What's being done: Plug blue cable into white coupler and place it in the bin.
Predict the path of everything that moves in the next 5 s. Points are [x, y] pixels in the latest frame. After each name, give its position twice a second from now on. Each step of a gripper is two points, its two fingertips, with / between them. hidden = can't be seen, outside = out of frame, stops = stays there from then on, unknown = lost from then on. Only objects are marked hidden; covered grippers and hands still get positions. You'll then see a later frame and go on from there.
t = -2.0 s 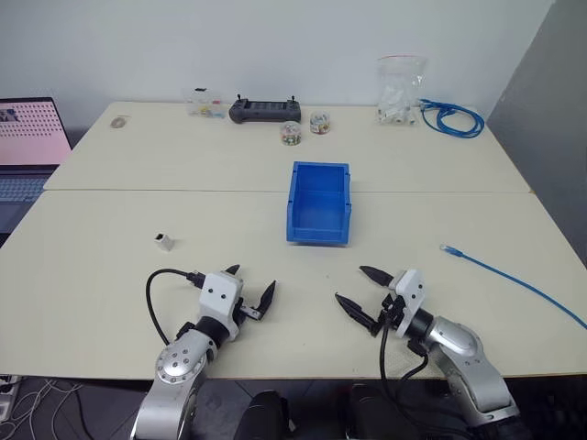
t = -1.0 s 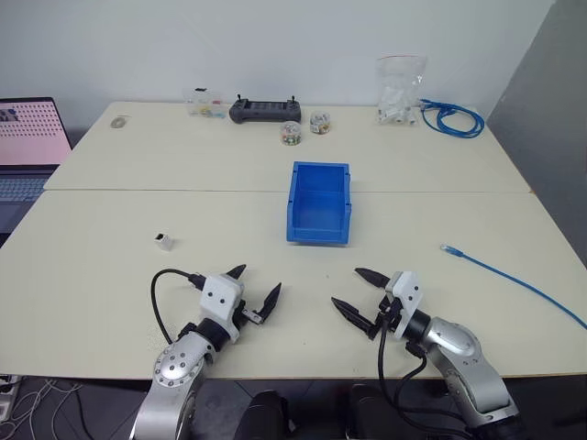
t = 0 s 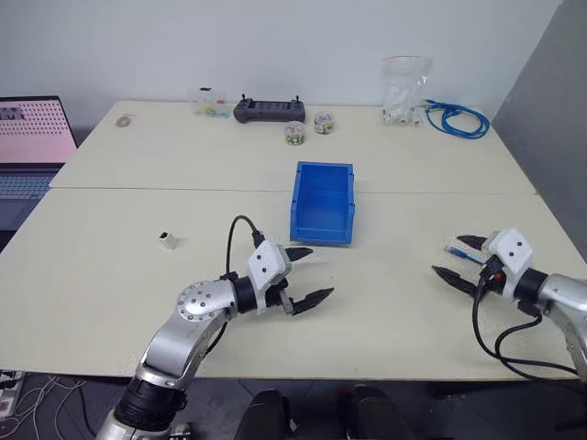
short blue network cable: [522, 282] [522, 282] [509, 286] [477, 294] [359, 293] [355, 290] [356, 289] [361, 286] [380, 275] [418, 217] [415, 207]
left gripper: [314, 250]/[335, 289] [335, 251]/[351, 293] [328, 251]/[340, 295] [285, 268]/[297, 310] [227, 297]/[238, 341] [238, 280]/[251, 320] [265, 282]/[272, 314] [282, 293]/[283, 306] [295, 289]/[298, 298] [327, 263]/[329, 269] [330, 256]/[329, 262]
right gripper: [456, 237]/[431, 266] [459, 242]/[442, 265] [439, 247]/[430, 261] [394, 266]/[392, 273] [273, 286]/[271, 294] [268, 280]/[268, 308] [307, 270]/[301, 309] [336, 268]/[325, 306] [353, 280]/[344, 325] [348, 255]/[336, 286] [330, 245]/[323, 265]

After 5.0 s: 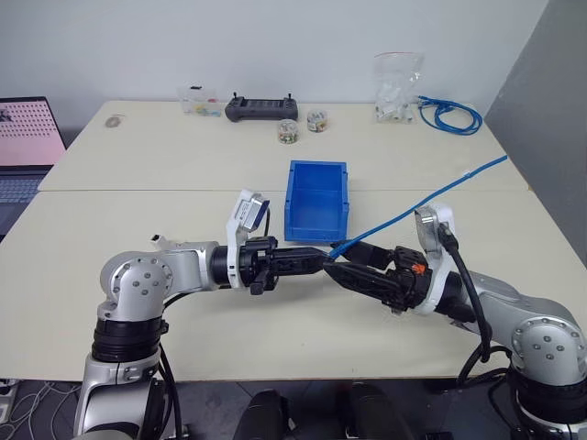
short blue network cable: [415, 207] [427, 202] [428, 206] [428, 205] [435, 195] [437, 191] [441, 187] [445, 185] [446, 189] [448, 213] [433, 221]
white coupler: [160, 243] [160, 243] [160, 243] [160, 242] [166, 240] [172, 237] hidden hidden hidden [296, 283] [312, 297]
left gripper: [330, 256]/[329, 262] [332, 259]/[334, 265] [322, 264]/[325, 277] [294, 264]/[304, 285] [217, 243]/[249, 249] [156, 246]/[194, 237] [155, 244]/[186, 229] [163, 243]/[180, 235] [184, 247]/[196, 244] [278, 272]/[288, 284] [314, 290]/[320, 308]
right gripper: [330, 245]/[323, 265] [331, 247]/[328, 256] [332, 246]/[330, 252] [335, 242]/[333, 248] [342, 234]/[340, 240] [344, 233]/[343, 238] [348, 230]/[346, 236] [352, 229]/[349, 234] [351, 232]/[349, 238] [352, 253]/[350, 259] [342, 269]/[340, 278]

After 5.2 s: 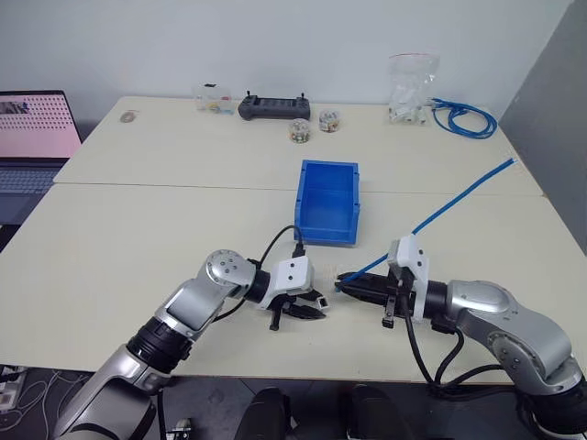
short blue network cable: [425, 223] [401, 232] [390, 236] [380, 234] [368, 231] [364, 232] [388, 195] [420, 148] [409, 128] [369, 149] [345, 161]
white coupler: [320, 303] [322, 303] [322, 304] [322, 304] [322, 305] [321, 305] [322, 267] [324, 220] [320, 192] [310, 204] [304, 211]
left gripper: [323, 296]/[327, 316] [324, 296]/[328, 316] [324, 296]/[328, 316] [324, 296]/[327, 316] [324, 296]/[326, 317] [323, 297]/[326, 317] [302, 258]/[312, 285] [275, 209]/[294, 243] [258, 189]/[281, 225] [231, 195]/[260, 222] [215, 199]/[248, 221]
right gripper: [337, 276]/[335, 285] [327, 284]/[327, 293] [323, 289]/[324, 298] [322, 290]/[323, 300] [320, 292]/[322, 301] [319, 293]/[321, 303] [325, 252]/[325, 261] [333, 200]/[331, 207] [345, 177]/[339, 186] [372, 201]/[359, 221] [388, 215]/[371, 242]

